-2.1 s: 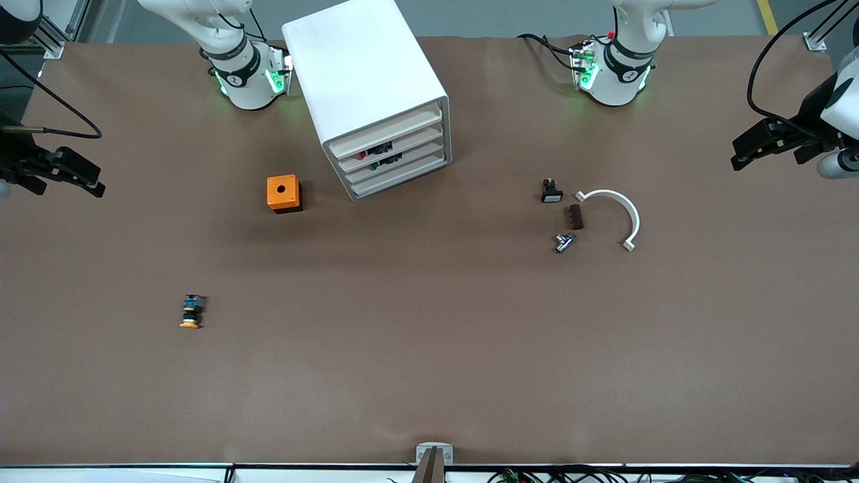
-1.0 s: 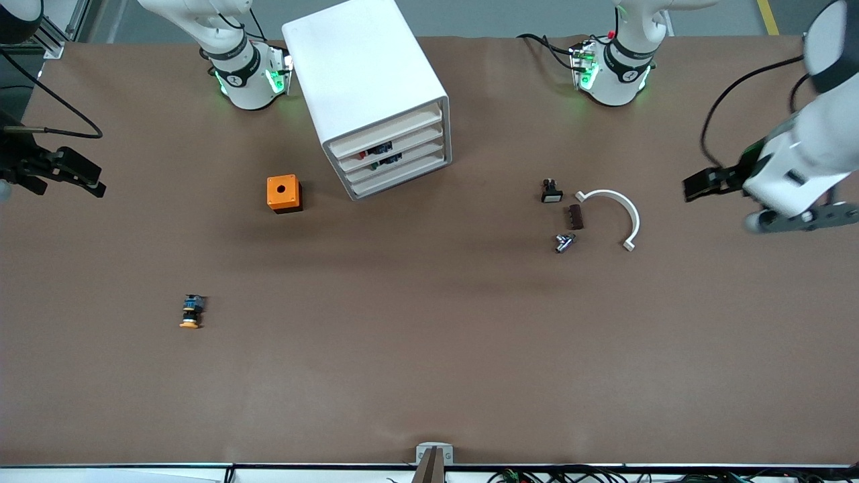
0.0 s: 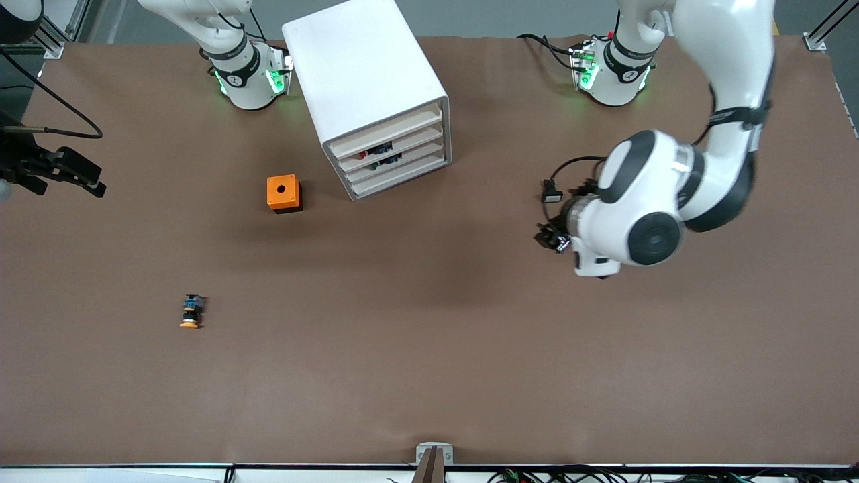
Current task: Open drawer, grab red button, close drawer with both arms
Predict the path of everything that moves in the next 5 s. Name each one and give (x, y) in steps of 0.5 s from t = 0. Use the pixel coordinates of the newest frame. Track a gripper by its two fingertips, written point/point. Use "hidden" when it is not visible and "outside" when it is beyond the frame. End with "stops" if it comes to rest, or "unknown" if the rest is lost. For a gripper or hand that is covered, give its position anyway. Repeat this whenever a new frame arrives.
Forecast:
white drawer: (380, 122) (380, 122) (380, 122) (380, 122) (380, 122) (381, 124) (388, 138) (401, 163) (403, 171) stops
red push button: (376, 150) (376, 150) (376, 150) (376, 150) (376, 150) (377, 151) (385, 163) (400, 190) (400, 200) stops
robot's left gripper: (541, 226)/(569, 194) (485, 214)/(501, 178) (455, 203)/(460, 170) (431, 176)/(427, 151) (414, 156)/(408, 136) (408, 144)/(407, 140) (424, 171)/(423, 167) (438, 194)/(438, 190) (449, 212)/(450, 193) (484, 244)/(486, 212) (537, 267)/(542, 232)
robot's right gripper: (47, 190)/(101, 192) (47, 190)/(101, 192) (46, 190)/(101, 192) (45, 192)/(100, 194) (47, 192)/(101, 194) (56, 197)/(110, 199) (103, 193)/(151, 204) (186, 191)/(226, 212) (262, 190)/(294, 218) (337, 186)/(362, 217) (379, 179)/(400, 209)

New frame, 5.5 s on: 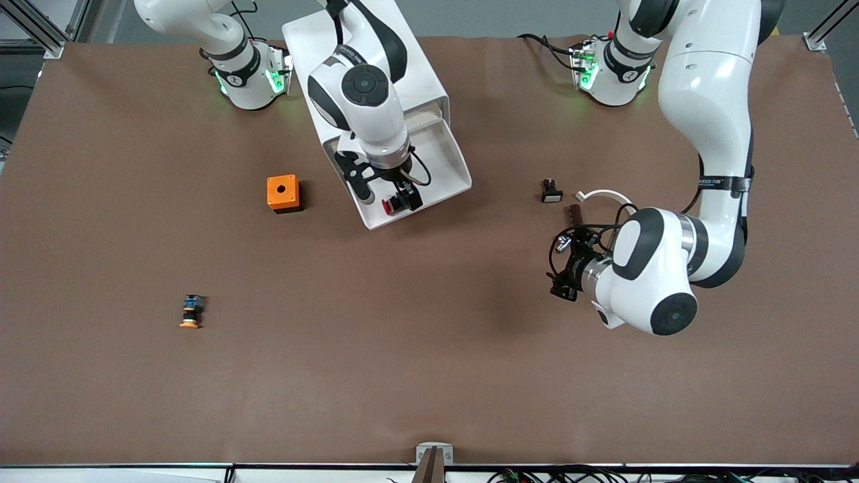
white drawer: (403, 172) (403, 172) (403, 172) (403, 172) (403, 172) (403, 172) (401, 169) (389, 145) (380, 122) stops
red push button: (399, 201) (391, 205) (384, 209) (351, 228) (277, 273) (233, 305) (219, 322) (222, 320) stops
robot's left gripper: (550, 272)/(564, 235) (562, 277)/(586, 243) (572, 281)/(604, 253) (565, 279)/(605, 266) (506, 270)/(545, 263) (450, 246)/(486, 236) (418, 220)/(453, 208) (395, 192)/(429, 180) (378, 166)/(410, 155) (385, 184)/(418, 170) (465, 262)/(497, 237)
robot's right gripper: (393, 176)/(412, 205) (400, 183)/(415, 205) (401, 190)/(410, 203) (357, 211)/(369, 223) (268, 258)/(284, 263) (230, 299)/(246, 301) (214, 310)/(229, 312) (219, 308)/(234, 311) (216, 308)/(238, 312) (166, 319)/(202, 324) (108, 282)/(152, 281)

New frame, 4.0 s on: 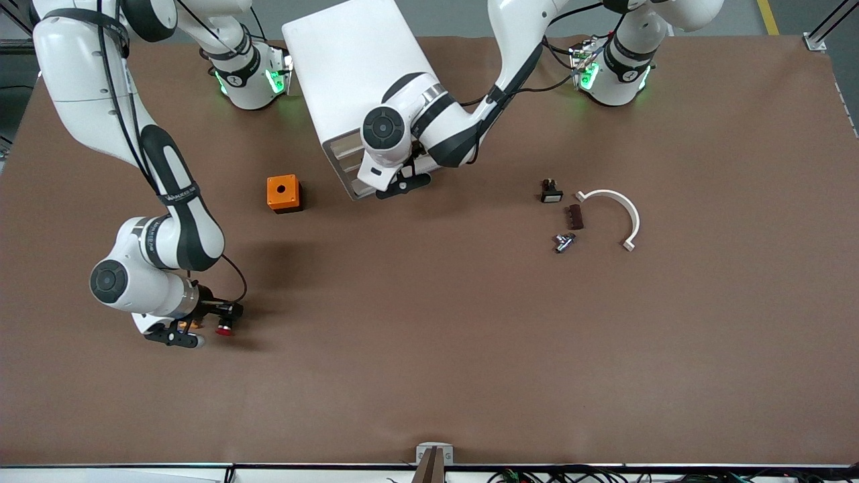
robot's left gripper: (378, 166)/(411, 155) (384, 182)/(417, 168) (462, 260)/(494, 236) (539, 270)/(574, 244) (638, 257)/(680, 235) (716, 221)/(766, 209) (738, 174)/(797, 169) (731, 164)/(789, 159) (742, 150)/(800, 145) stops
robot's right gripper: (217, 308)/(238, 312) (168, 319)/(204, 324) (110, 283)/(154, 282) (59, 217)/(107, 219) (60, 206)/(114, 209) stops

